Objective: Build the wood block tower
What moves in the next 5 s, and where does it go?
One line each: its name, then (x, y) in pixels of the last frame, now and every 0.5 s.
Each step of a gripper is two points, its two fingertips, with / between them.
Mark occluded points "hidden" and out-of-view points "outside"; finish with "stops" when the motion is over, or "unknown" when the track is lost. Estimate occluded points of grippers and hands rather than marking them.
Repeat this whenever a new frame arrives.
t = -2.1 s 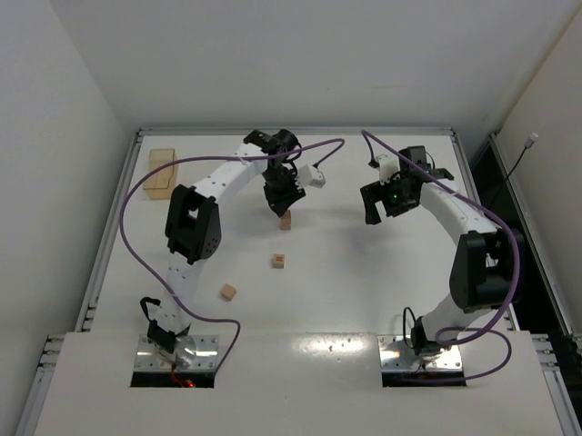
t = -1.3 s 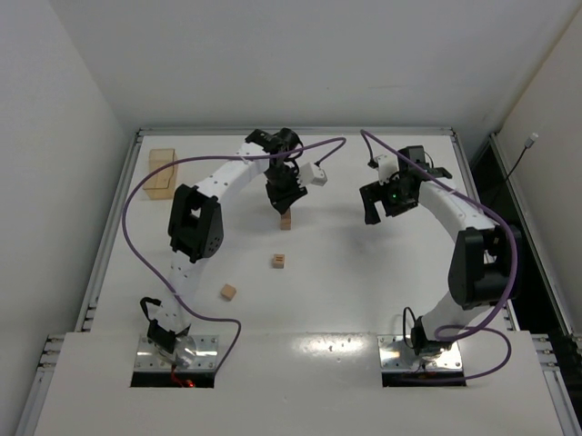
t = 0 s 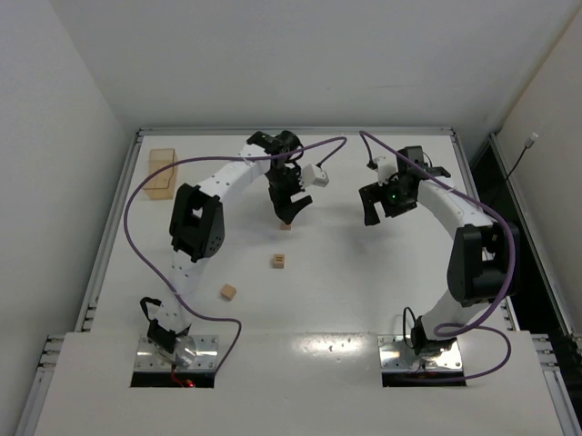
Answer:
wooden cube with two dark bars: (278, 261) (278, 261) (278, 261) (278, 261) (278, 261) (278, 261) hidden (278, 261) (278, 258) (278, 240) (288, 209)
robot's left gripper: (287, 205)/(291, 223) (280, 161)/(296, 186) (202, 187)/(224, 187) (194, 192)/(217, 193) (195, 194)/(218, 194) stops
robot's right gripper: (366, 223)/(389, 214) (361, 224)/(382, 211) (298, 248)/(303, 224) (282, 265)/(287, 242) (275, 260)/(279, 239) (277, 270)/(279, 252) (275, 265)/(276, 252) (273, 264)/(275, 252) (274, 261)/(275, 255) (275, 240)/(275, 234) (286, 210)/(286, 204)

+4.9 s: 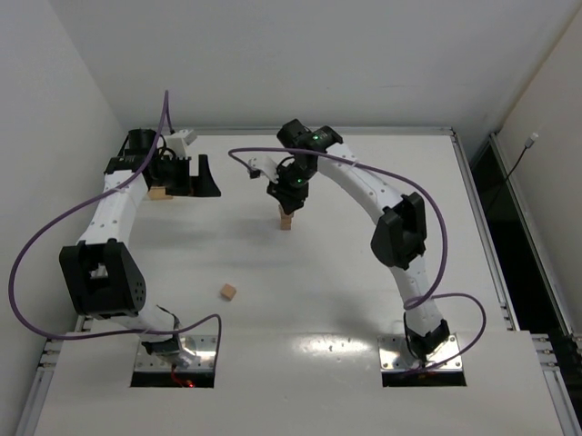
robot's left gripper: (199, 193)/(221, 194) (200, 195)/(221, 195) (200, 195)/(222, 196) (200, 195)/(222, 196) (200, 195)/(222, 196) (200, 195)/(222, 196) (200, 195)/(222, 196) (200, 195)/(222, 196) (199, 202)/(222, 204) (234, 246)/(251, 263) (231, 268)/(241, 284)
robot's right gripper: (285, 212)/(286, 206) (286, 208)/(286, 203) (284, 204)/(285, 199) (281, 205)/(282, 199) (281, 206)/(281, 201) (281, 205)/(281, 200) (280, 207)/(281, 198) (280, 219)/(284, 195) (284, 195)/(295, 166) (346, 186)/(373, 168) (372, 190)/(401, 176)

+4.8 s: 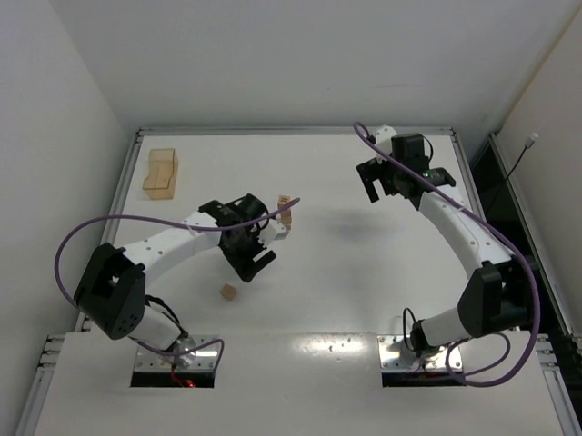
small tan wooden cube: (228, 292) (228, 292) (228, 292) (228, 292) (228, 292) (225, 270) (236, 231) (245, 230) (259, 222) (272, 215) (274, 215)
robot's left gripper: (237, 263)/(250, 280) (221, 280)/(229, 296) (221, 291)/(228, 304) (225, 292)/(231, 305) (227, 297)/(230, 303) (223, 277)/(227, 281) (232, 233)/(237, 238) (241, 234)/(247, 240) (255, 226)/(260, 231) (270, 219)/(275, 225) (273, 219)/(278, 225)
robot's right gripper: (369, 189)/(398, 175) (369, 192)/(397, 178) (367, 192)/(395, 179) (365, 195)/(392, 181) (365, 196)/(392, 182) (365, 196)/(392, 182) (342, 204)/(359, 192) (319, 208)/(321, 207) (304, 215)/(300, 216) (294, 210)/(291, 213) (282, 213)/(278, 216)

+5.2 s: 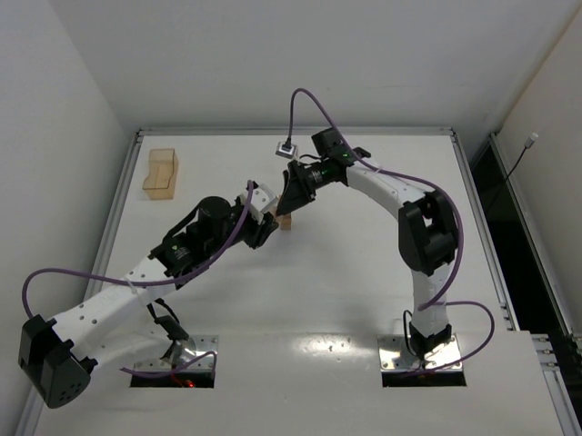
small tan wooden cube: (275, 214) (275, 214) (276, 214) (292, 203) (301, 191) (286, 190) (286, 195) stops
robot's left gripper: (273, 218)/(278, 224) (272, 217)/(277, 223) (264, 211)/(281, 229) (233, 199)/(263, 216) (211, 201)/(242, 214) (187, 192)/(221, 200) (171, 193)/(205, 195) stops
robot's right gripper: (278, 215)/(275, 217) (275, 215)/(274, 216) (276, 214)/(275, 215) (293, 200)/(295, 199) (299, 191)/(304, 187) (283, 190)/(288, 184) (284, 192)/(288, 187) (280, 198)/(284, 192) stops

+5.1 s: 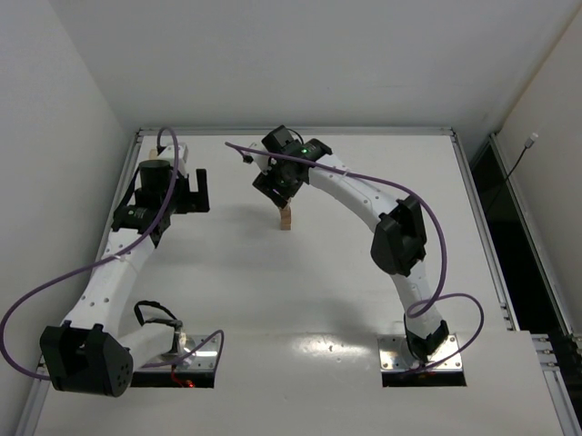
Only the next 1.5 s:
robot's left gripper: (174, 197)/(207, 197) (175, 199)/(208, 199) (177, 211)/(208, 211) (182, 221)/(212, 221)
robot's right gripper: (277, 204)/(287, 190) (274, 201)/(290, 181) (327, 180)/(353, 163) (365, 208)/(391, 198)

